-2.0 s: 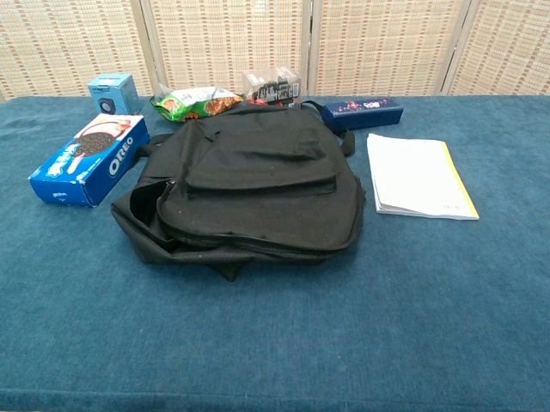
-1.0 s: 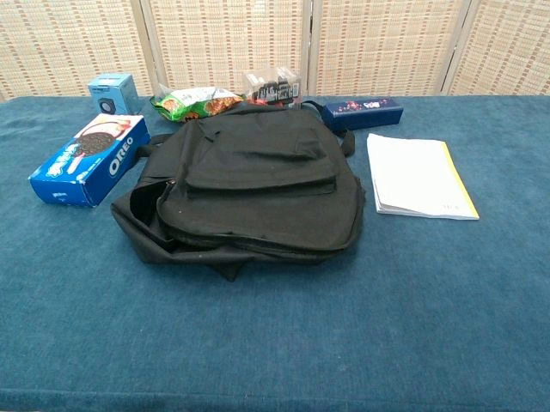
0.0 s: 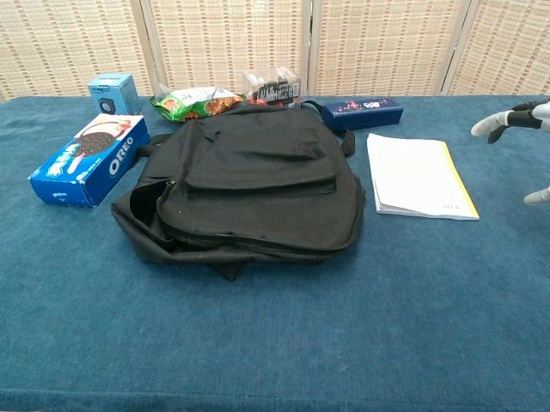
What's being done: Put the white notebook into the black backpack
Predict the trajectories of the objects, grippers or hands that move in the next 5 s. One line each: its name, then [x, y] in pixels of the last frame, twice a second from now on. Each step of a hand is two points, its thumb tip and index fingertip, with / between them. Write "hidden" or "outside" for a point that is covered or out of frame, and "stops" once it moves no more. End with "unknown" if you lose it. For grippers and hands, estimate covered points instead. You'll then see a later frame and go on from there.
white notebook: [418, 175] [418, 175] [418, 175] [417, 175] [415, 175] [410, 172] [402, 166] [387, 156] [381, 153] stops
right robot hand: [526, 201]/[473, 132] [493, 208]/[438, 147] [483, 215]/[428, 157] [481, 218]/[426, 161] [476, 219]/[418, 166] [466, 217]/[411, 170] [453, 210]/[407, 170] [431, 183]/[396, 156] [419, 165]/[392, 145] [410, 168]/[396, 151] [420, 167]/[416, 157]

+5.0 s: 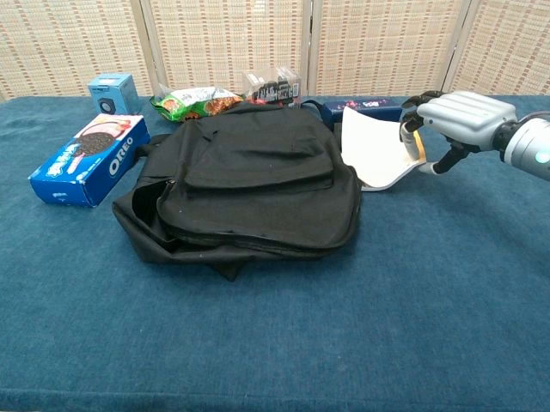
white notebook: [381, 152] [388, 142] [447, 111] [496, 51] [513, 46] [510, 49] [513, 52] [511, 53] [509, 54] [463, 19] [350, 17]
black backpack: [246, 185] [246, 185] [246, 185] [246, 185] [246, 185] [246, 185] [246, 185] [246, 185] [246, 184] [246, 176] [246, 173]
left robot hand: outside outside [0, 124]/[20, 59] [105, 171]/[160, 118] [167, 197]/[222, 147] [183, 229]/[242, 178] [196, 236]/[246, 190] [219, 208]/[238, 185] [221, 181]/[228, 167] [201, 141]/[205, 124] [206, 119]/[207, 101]
right robot hand: [420, 167]/[416, 157] [433, 147]/[431, 138] [492, 75]/[496, 66] outside outside outside outside outside outside outside outside

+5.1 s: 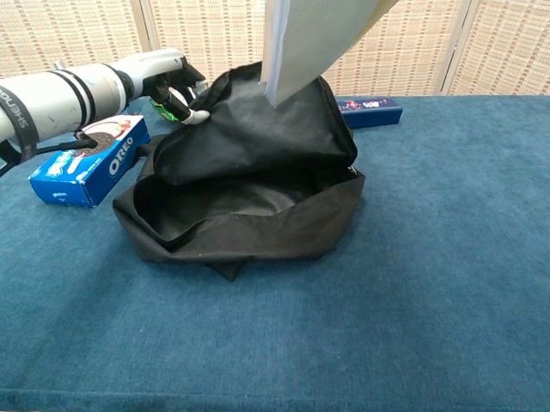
white notebook: [325, 19] [270, 97] [265, 165] [264, 195] [254, 194] [248, 189] [249, 188] [252, 188] [253, 190] hidden hidden
black backpack: [246, 173] [246, 173] [246, 172] [246, 170] [245, 168] [244, 166] [244, 167] [243, 169] [243, 181] stops
left robot hand: [208, 115]/[209, 98] [207, 108]/[207, 92] [206, 106]/[205, 89] [204, 103]/[203, 87] [203, 101]/[201, 85] [199, 99]/[199, 83] [197, 103]/[197, 87] [195, 112]/[196, 95] [187, 153]/[205, 113] [117, 118]/[134, 82] outside
right robot hand: outside [341, 33]/[343, 9] [314, 128]/[315, 112] [317, 186]/[318, 173] [303, 193]/[302, 181] [294, 192]/[291, 180] [307, 192]/[284, 153] [331, 192]/[279, 109] [449, 149]/[388, 38] [536, 132]/[489, 13] outside

